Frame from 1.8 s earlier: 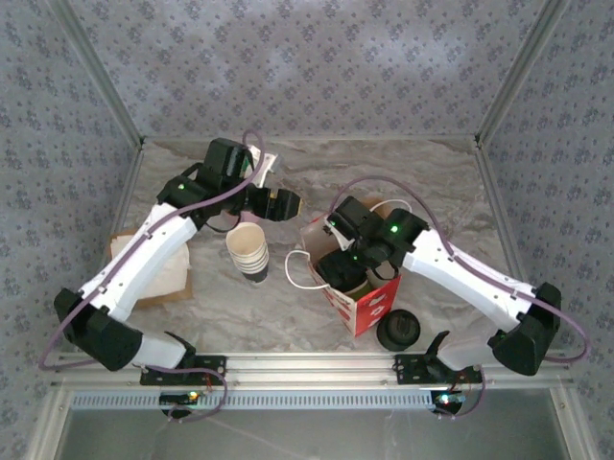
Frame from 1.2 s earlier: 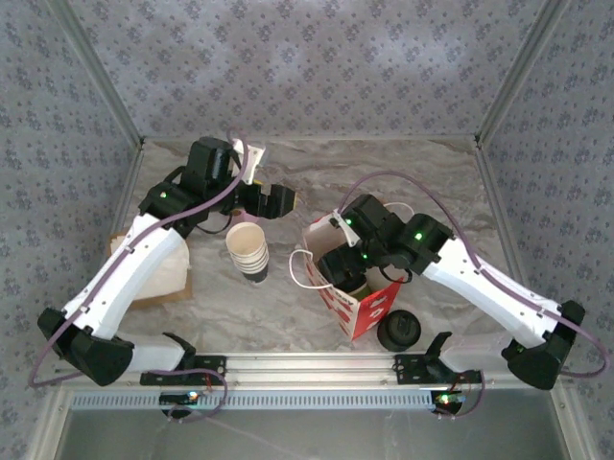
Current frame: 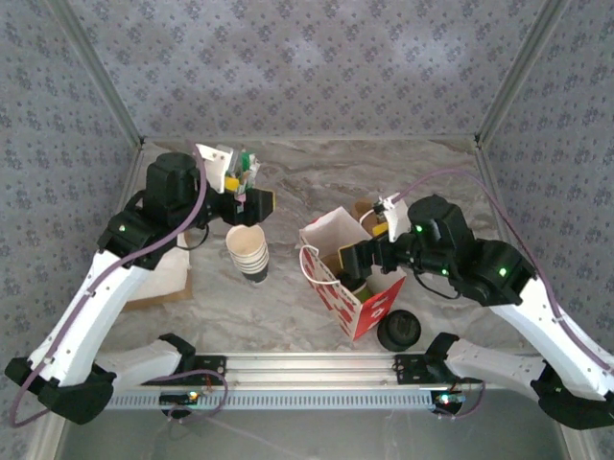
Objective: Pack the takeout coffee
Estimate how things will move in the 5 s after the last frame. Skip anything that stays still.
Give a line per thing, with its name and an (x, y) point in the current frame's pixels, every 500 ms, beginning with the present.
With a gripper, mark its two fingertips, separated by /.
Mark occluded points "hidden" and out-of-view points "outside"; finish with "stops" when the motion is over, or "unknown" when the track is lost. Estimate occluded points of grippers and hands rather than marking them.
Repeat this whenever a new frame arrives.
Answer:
robot's left gripper: (239, 184)/(272, 194) (224, 189)/(258, 199) (218, 196)/(253, 204) (219, 198)/(254, 201) (206, 185)/(238, 182) (210, 173)/(226, 171) (215, 166)/(230, 164) (223, 167)/(232, 166) (224, 164)/(228, 164) (217, 160)/(221, 160) (217, 168)/(226, 168)
robot's right gripper: (342, 250)/(374, 232) (370, 239)/(403, 222) (386, 235)/(423, 221) (393, 216)/(435, 211) (410, 195)/(446, 205) (402, 198)/(427, 207) (400, 199)/(423, 207) (398, 198)/(420, 206) (396, 197)/(418, 205) stops

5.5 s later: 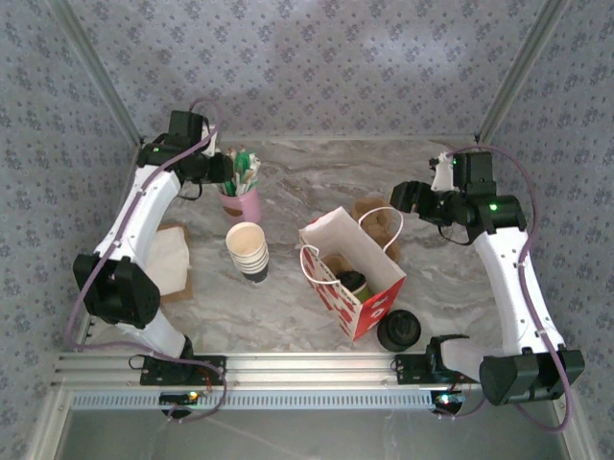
green wrapped straw: (228, 182) (228, 182) (228, 181) (227, 179) (233, 158) (274, 147) (325, 173) (320, 183) (313, 191) (332, 214) (323, 239)
robot's left gripper: (217, 172)/(228, 171) (222, 176)/(227, 175) (221, 173)/(225, 173) (213, 163)/(217, 162) (206, 141)/(209, 141) (244, 131)/(246, 132) (307, 150)/(309, 151) (302, 162)/(304, 163) (284, 168)/(286, 170) (331, 194)/(333, 196) (335, 210)/(337, 212)
robot's right gripper: (393, 198)/(414, 207) (393, 200)/(414, 208) (392, 200)/(414, 208) (387, 197)/(412, 206) (395, 194)/(422, 198) (406, 198)/(435, 200) (407, 202)/(437, 206) (406, 204)/(436, 209) (402, 204)/(432, 209) (399, 209)/(429, 216) (394, 215)/(424, 222)

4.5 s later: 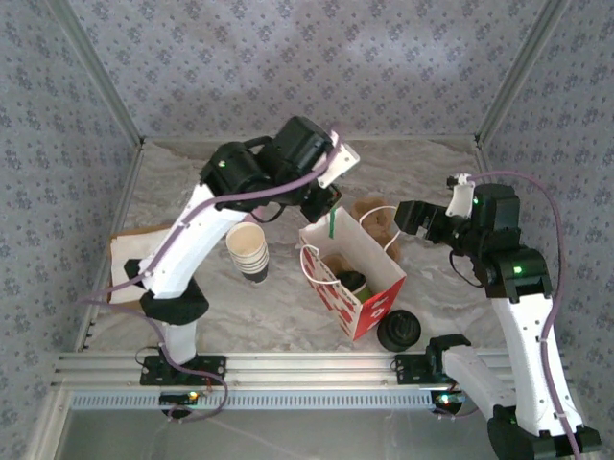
green wrapped straw: (332, 214) (323, 239) (324, 250) (323, 249) (323, 245) (323, 241) stops
robot's left gripper: (331, 193)/(333, 195) (335, 210)/(337, 212) (338, 229)/(339, 231) (331, 225)/(342, 241) (324, 202)/(350, 236) (296, 191)/(329, 223) (246, 206)/(283, 225) (214, 204)/(253, 204) (151, 218)/(182, 196) (145, 254)/(162, 231) (145, 258)/(158, 237)
robot's right gripper: (399, 209)/(429, 216) (394, 215)/(424, 222) (393, 217)/(423, 225) (392, 218)/(421, 225) (391, 218)/(421, 226) (400, 211)/(432, 217) (400, 209)/(429, 214) (374, 171)/(401, 181) (306, 160)/(334, 164) (274, 177)/(305, 173) (274, 183)/(306, 177)

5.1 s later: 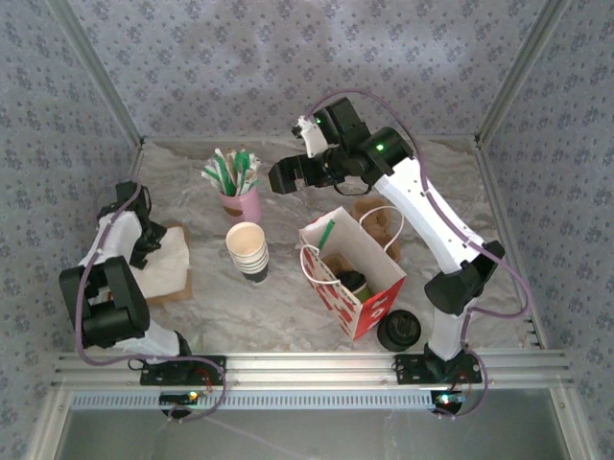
robot's left gripper: (141, 261)/(154, 241) (143, 266)/(153, 247) (146, 265)/(154, 249) (148, 264)/(154, 254) (148, 265)/(154, 254) (150, 264)/(154, 258) (149, 259)/(150, 257) (144, 255)/(144, 255) stops

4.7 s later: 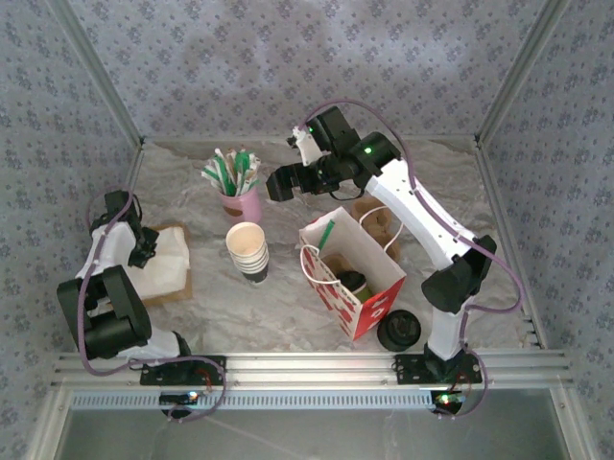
white paper napkin: (150, 264) (146, 261) (142, 257) (144, 259) (149, 263) (151, 264) (151, 264) (150, 264) (146, 260) (135, 240) (142, 204)
robot's left gripper: (144, 257)/(146, 253) (139, 252)/(139, 252) (133, 247)/(133, 247) (132, 244)/(132, 244) (141, 264)/(147, 255) (150, 268)/(158, 256) (152, 270)/(160, 258) (151, 263)/(153, 261) (146, 258)/(146, 258) (138, 249)/(138, 249) (129, 221)/(129, 221)

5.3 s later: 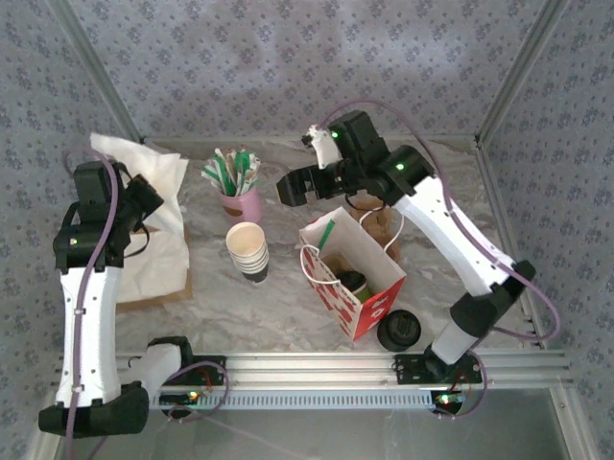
white paper napkin: (146, 182) (238, 164) (293, 166) (306, 176) (308, 182) (309, 188) (314, 186) (319, 177) (320, 181) (323, 188) (328, 199)
robot's left gripper: (146, 192)/(146, 192) (232, 167)/(232, 167) (280, 174)/(280, 174) (297, 189)/(297, 189) (305, 187)/(305, 187) (311, 170)/(311, 170) (317, 165)/(317, 165) (314, 163)/(314, 163) (307, 173)/(307, 173) (316, 187)/(316, 187) (319, 184)/(319, 184)
robot's right gripper: (280, 193)/(312, 184) (299, 182)/(325, 165) (299, 185)/(314, 163) (294, 177)/(313, 156) (306, 194)/(321, 173) (306, 205)/(314, 185) (308, 191)/(312, 185) (310, 186)/(329, 169) (335, 182)/(352, 157) (307, 192)/(320, 172) (313, 200)/(318, 188)

